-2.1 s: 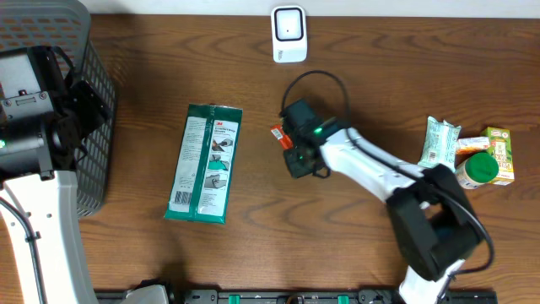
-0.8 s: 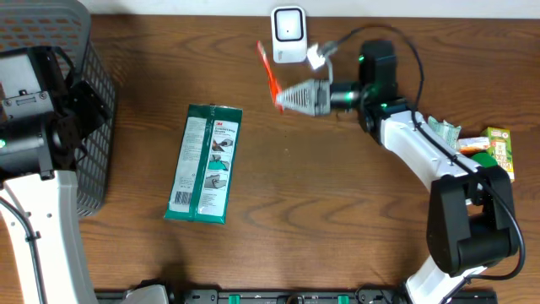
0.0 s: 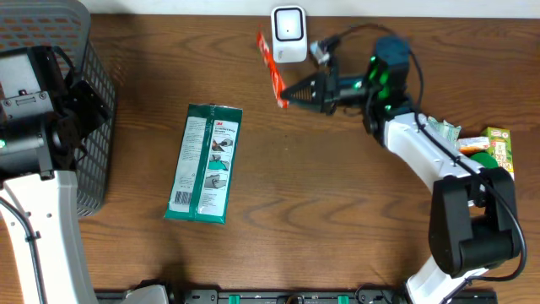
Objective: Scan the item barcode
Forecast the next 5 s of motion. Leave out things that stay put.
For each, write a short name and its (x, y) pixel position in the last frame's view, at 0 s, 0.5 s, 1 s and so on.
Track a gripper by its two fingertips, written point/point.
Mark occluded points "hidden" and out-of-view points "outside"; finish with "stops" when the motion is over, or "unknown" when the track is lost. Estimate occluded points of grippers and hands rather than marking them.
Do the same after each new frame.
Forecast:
red coffee stick sachet: (273, 70) (281, 125) (292, 141) (300, 154) (311, 155) (310, 149) (323, 131) (335, 112) (347, 93) (343, 59) (337, 28)
robot's right gripper: (282, 96)/(282, 96) (287, 145)/(287, 145) (300, 163)/(300, 163) (304, 170)/(305, 171) (314, 164)/(320, 172) (318, 165)/(319, 166) (327, 159)/(327, 159) (346, 132)/(346, 132) (358, 105)/(358, 105) (370, 51)/(370, 51) (353, 46)/(353, 46)

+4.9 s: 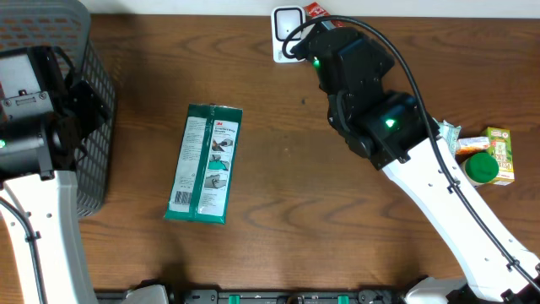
red coffee stick sachet: (339, 32) (328, 13) (329, 16) hidden hidden hidden hidden hidden hidden hidden hidden
robot's right gripper: (357, 46)/(357, 46) (347, 32)/(347, 32) (355, 52)/(355, 52) (369, 33)/(369, 33) (331, 8)/(331, 8) (314, 24)/(314, 24) (313, 45)/(313, 45) (318, 31)/(318, 31) (367, 26)/(367, 26) (462, 91)/(462, 91) (436, 140)/(436, 140)

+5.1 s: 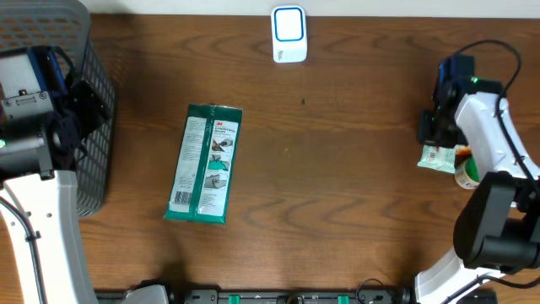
green 3M glove packet: (204, 163) (204, 163) (204, 163) (204, 163) (204, 163) (202, 163) (202, 163) (202, 163) (210, 163) (229, 164) (248, 165)
robot's right gripper: (430, 142)/(439, 144) (409, 148)/(451, 155) (358, 114)/(390, 125) (269, 133)/(303, 133) (206, 174)/(239, 164) (218, 179)/(238, 172) (243, 163)/(263, 160) (193, 153)/(195, 152) (216, 175)/(218, 175) (236, 169)/(255, 161) (255, 155)/(288, 147)

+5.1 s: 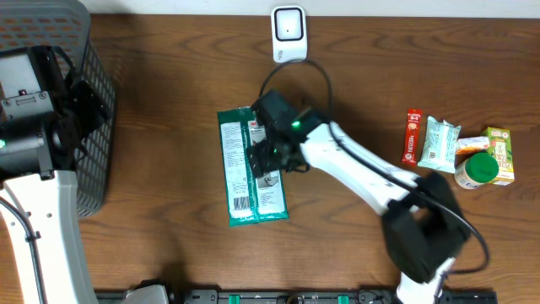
green 3M glove packet: (251, 165) (251, 165) (246, 164) (243, 163) (239, 162) stops
robot's left gripper: (45, 135)/(87, 105) (45, 135)/(87, 105) (45, 135)/(87, 105) (45, 135)/(86, 105) (45, 135)/(86, 105) (45, 135)/(87, 105) (45, 135)/(87, 105) (45, 135)/(86, 105) (49, 129)/(89, 99) (148, 141)/(184, 118) (195, 135)/(197, 134)
robot's right gripper: (253, 167)/(287, 159) (254, 188)/(282, 184) (258, 182)/(273, 182) (253, 180)/(270, 179) (249, 178)/(268, 176) (249, 178)/(268, 176) (249, 179)/(268, 176) (247, 179)/(268, 176) (247, 179)/(268, 176) (246, 178)/(267, 175) (250, 177)/(271, 171)

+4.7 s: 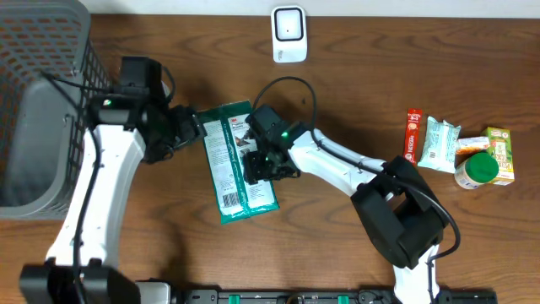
robot's left gripper: (171, 147)/(200, 131) (208, 140)/(210, 139) (205, 151)/(206, 150) (200, 167)/(201, 167) (204, 164)/(206, 163) (207, 162)/(209, 162) (210, 162)/(213, 161) stops
robot's right gripper: (246, 178)/(267, 174) (250, 179)/(272, 172) (263, 170)/(281, 167) (262, 162)/(277, 158) (256, 167)/(272, 162) (252, 169)/(267, 164) (246, 173)/(261, 168) (241, 173)/(254, 169) (237, 167)/(245, 165) (234, 170)/(243, 168) (231, 178)/(241, 176)

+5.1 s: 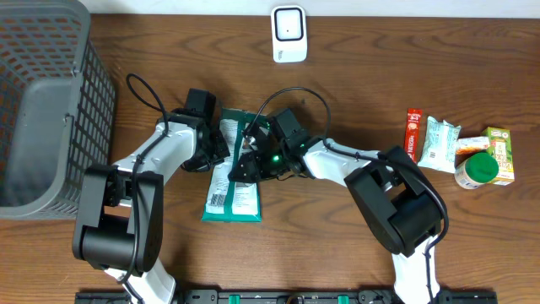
green 3M glove packet: (238, 165) (240, 165) (242, 166) (240, 140) (261, 112) (274, 104) (277, 100) (278, 105) (285, 109) (270, 72) (257, 42)
robot's left gripper: (212, 162)/(217, 160) (212, 162)/(217, 160) (201, 165)/(213, 158) (191, 144)/(202, 138) (150, 128)/(169, 115) (132, 136)/(162, 112) stops
robot's right gripper: (230, 178)/(240, 177) (231, 178)/(238, 178) (239, 181)/(239, 181) (240, 158)/(240, 158) (259, 136)/(260, 136) (276, 129)/(276, 129) (280, 126)/(280, 125) (282, 130)/(282, 130) (290, 134)/(290, 134) (302, 70)/(302, 70) (270, 43)/(270, 42)

